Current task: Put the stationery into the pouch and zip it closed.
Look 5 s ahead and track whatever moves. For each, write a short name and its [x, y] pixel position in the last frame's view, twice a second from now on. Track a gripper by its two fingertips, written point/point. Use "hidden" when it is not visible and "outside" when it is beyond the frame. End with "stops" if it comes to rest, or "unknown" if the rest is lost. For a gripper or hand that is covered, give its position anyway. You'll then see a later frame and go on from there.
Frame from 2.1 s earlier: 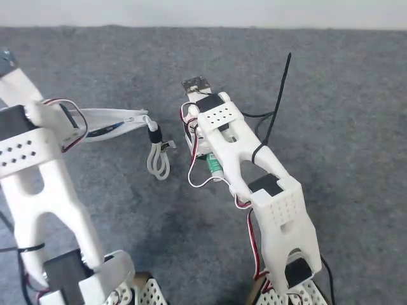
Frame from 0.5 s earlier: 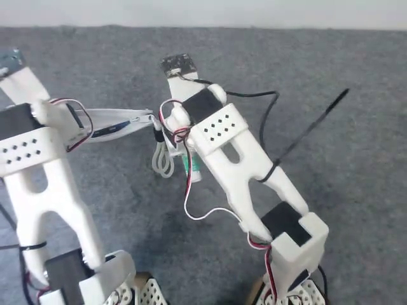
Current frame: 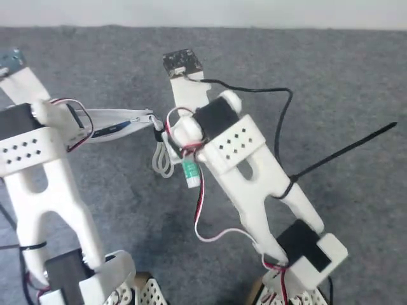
green and white glue stick: [188, 161] [188, 160] [181, 149] [177, 143] [174, 134] [167, 115] [146, 108] [121, 108] [121, 109] [114, 126] [101, 129]
translucent mesh zipper pouch: [93, 126] [93, 126] [98, 126] [98, 126] [104, 125] stops
dark blue pen: [89, 135] [89, 135] [97, 134] [97, 134] [104, 132] stops
left gripper: [74, 132]/[76, 135] [74, 132]/[76, 135] [80, 132]/[83, 135] [80, 132]/[83, 135] [86, 131]/[89, 135] stops
right gripper: [181, 156]/[194, 152] [179, 157]/[194, 152] [170, 144]/[188, 139] [167, 138]/[184, 133] [165, 126]/[184, 123] [159, 108]/[180, 104] [137, 104]/[158, 97] [109, 107]/[130, 97] [110, 108]/[129, 99] [113, 122]/[135, 103] [121, 129]/[144, 108]

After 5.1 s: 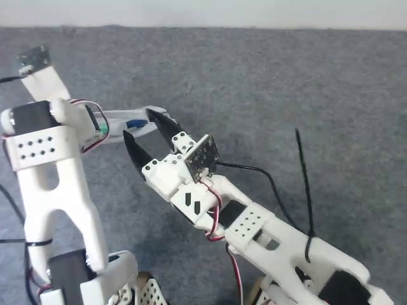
right gripper: [123, 130]/[146, 109] [129, 135]/[151, 114] [161, 140]/[185, 122] [168, 140]/[191, 123] [167, 140]/[189, 123] [164, 137]/[185, 121] [159, 132]/[180, 114] [159, 128]/[172, 119] [163, 137]/[176, 129] [174, 159]/[182, 149] [172, 173]/[179, 164]

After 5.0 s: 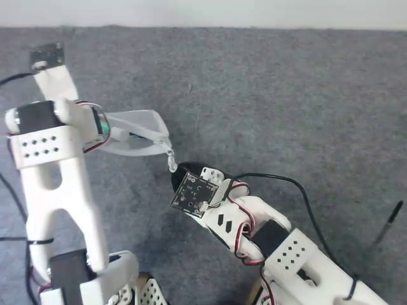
green and white glue stick: [104, 128] [125, 117] hidden hidden hidden [231, 143] [236, 134] [244, 127] [244, 127] [244, 132] [243, 133]
translucent mesh zipper pouch: [112, 129] [132, 123] [152, 126] [175, 130] [197, 137] [211, 150] [223, 142] [235, 134] [237, 136] [242, 142] [246, 143]
dark blue pen: [113, 129] [132, 124] [155, 127] hidden hidden [217, 144] [224, 135] [232, 128] [233, 130] [234, 135] hidden
left gripper: [95, 131]/[97, 135] [115, 123]/[117, 126] [143, 111]/[159, 122] [172, 109]/[194, 126] [193, 111]/[216, 133] [181, 109]/[203, 127] [156, 122]/[179, 140] [148, 147]/[176, 167] [163, 151]/[196, 174] [171, 158]/[205, 184] [172, 163]/[207, 188]
right gripper: [172, 173]/[179, 164] [175, 180]/[182, 170] [174, 194]/[181, 183] [173, 200]/[180, 189] [174, 200]/[181, 189] [182, 194]/[189, 183] [197, 180]/[206, 171] [209, 170]/[226, 159] [214, 171]/[231, 161] [223, 174]/[242, 164] [232, 172]/[252, 161]

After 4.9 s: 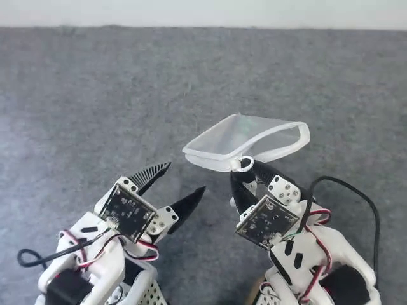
translucent mesh zipper pouch: [245, 142] [248, 148] [247, 159] [245, 169] [244, 161] [242, 160] [241, 160] stops
left gripper: [171, 162]/[206, 186] [176, 168]/[209, 196] [192, 174]/[222, 205] [209, 179]/[235, 213] [219, 175]/[226, 184] [218, 175]/[225, 183] stops
right gripper: [231, 171]/[251, 160] [235, 176]/[256, 165] [233, 188]/[255, 175] [231, 200]/[253, 186] [231, 200]/[253, 186] [229, 182]/[251, 170] [237, 159]/[257, 149] [245, 146]/[263, 137] [258, 128]/[273, 120] [275, 120]/[291, 113] [285, 109]/[300, 103]

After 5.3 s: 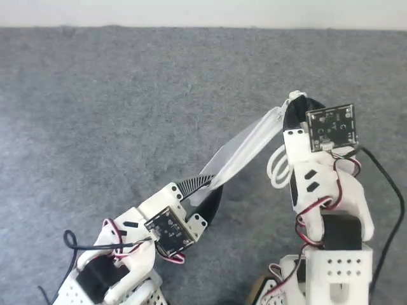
green and white glue stick: hidden hidden [206, 137] [197, 137] [183, 135] [149, 146] [141, 149] stops
translucent mesh zipper pouch: [240, 156] [230, 146] [206, 134] [180, 134] [159, 139] [144, 154] [142, 158] stops
dark blue pen: hidden hidden [196, 144] [186, 145] [174, 143] [152, 151] [148, 152] stops
left gripper: [216, 175]/[223, 182] [202, 166]/[210, 173] [175, 151]/[185, 154] [136, 137]/[164, 137] [98, 133]/[127, 128] [66, 127]/[77, 124] [81, 127]/[97, 122] [94, 136]/[112, 130] [104, 146]/[121, 141] [119, 164]/[135, 161] [128, 183]/[144, 181]
right gripper: [290, 102]/[305, 97] [290, 108]/[321, 103] [283, 113]/[328, 105] [267, 116]/[314, 103] [265, 117]/[311, 103] [270, 115]/[284, 112] [269, 134]/[275, 133] [264, 152]/[270, 151] [258, 170]/[266, 168] [260, 196]/[268, 192] [261, 212]/[269, 208]

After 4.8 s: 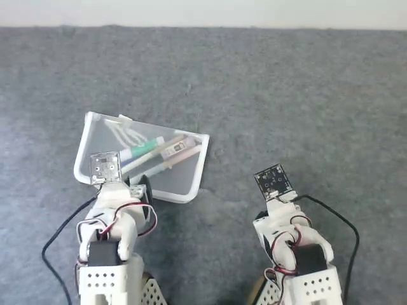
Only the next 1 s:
left gripper: [128, 177]/[144, 174] [129, 193]/[144, 192] [130, 194]/[145, 193]

